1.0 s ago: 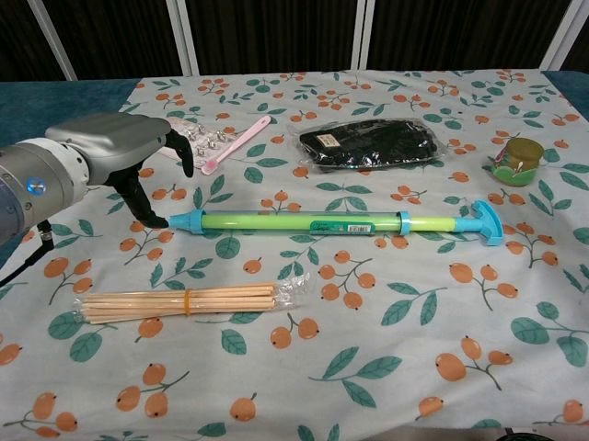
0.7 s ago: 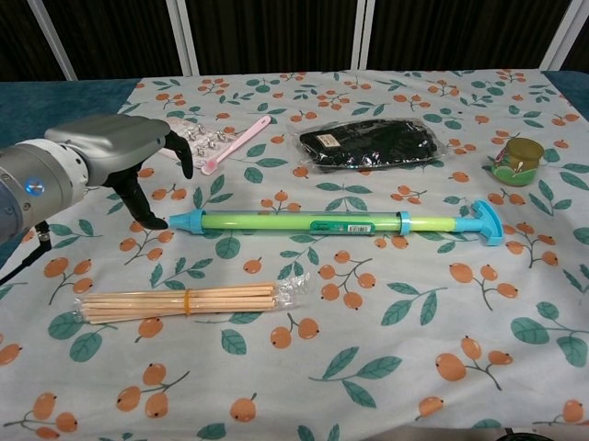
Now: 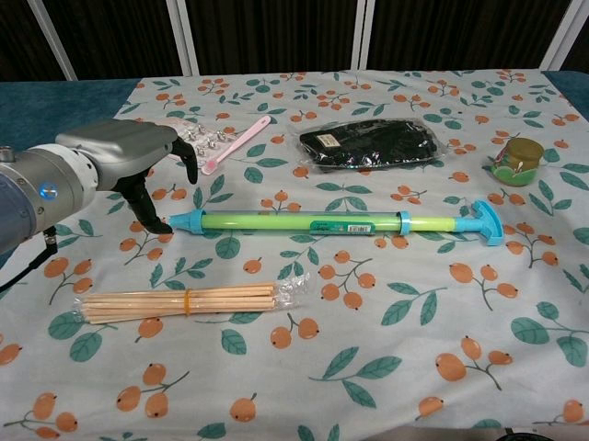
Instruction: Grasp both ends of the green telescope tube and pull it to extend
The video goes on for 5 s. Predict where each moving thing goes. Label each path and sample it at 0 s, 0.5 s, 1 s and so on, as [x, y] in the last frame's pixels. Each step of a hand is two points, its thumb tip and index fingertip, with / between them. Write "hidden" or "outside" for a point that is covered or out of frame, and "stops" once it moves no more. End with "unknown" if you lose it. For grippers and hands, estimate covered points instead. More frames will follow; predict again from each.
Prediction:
green and blue telescopic tube: [336, 222] [336, 222] [336, 222] [334, 218] [321, 209] [307, 205] [300, 202] [292, 201] stops
left robot hand: [170, 230]/[193, 181] [189, 235]/[210, 193] [210, 235]/[224, 205] [211, 226]/[221, 204] [196, 205]/[207, 184] [182, 204]/[192, 181] [177, 202]/[187, 179] [169, 201]/[179, 178] stops
right robot hand: outside outside outside outside outside [557, 169]/[537, 112] [456, 204]/[445, 163] [437, 215]/[431, 187] [416, 224]/[415, 199] [412, 229]/[412, 208] [413, 229]/[415, 210]

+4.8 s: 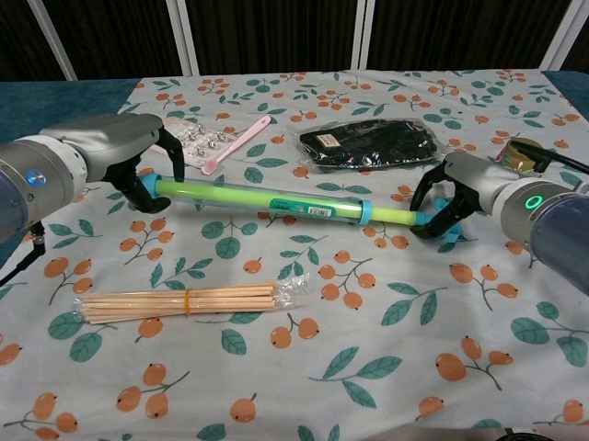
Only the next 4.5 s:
green and blue telescopic tube: [290, 204] [290, 203] [294, 198] [302, 190] [303, 187] [303, 180] [300, 171] [319, 183] [357, 208] [354, 203]
left robot hand: [168, 201]/[179, 180] [168, 202]/[179, 181] [166, 200]/[176, 179] [147, 197]/[157, 177] [114, 194]/[125, 174] [79, 188]/[90, 169] [53, 180]/[61, 161] [41, 186]/[56, 143] [29, 210]/[59, 116] outside
right robot hand: [411, 230]/[412, 209] [415, 227]/[419, 210] [431, 222]/[435, 204] [462, 210]/[468, 192] [487, 208]/[494, 189] [518, 201]/[524, 183] [543, 192]/[551, 175] [552, 199]/[559, 161] [561, 216]/[565, 137] outside

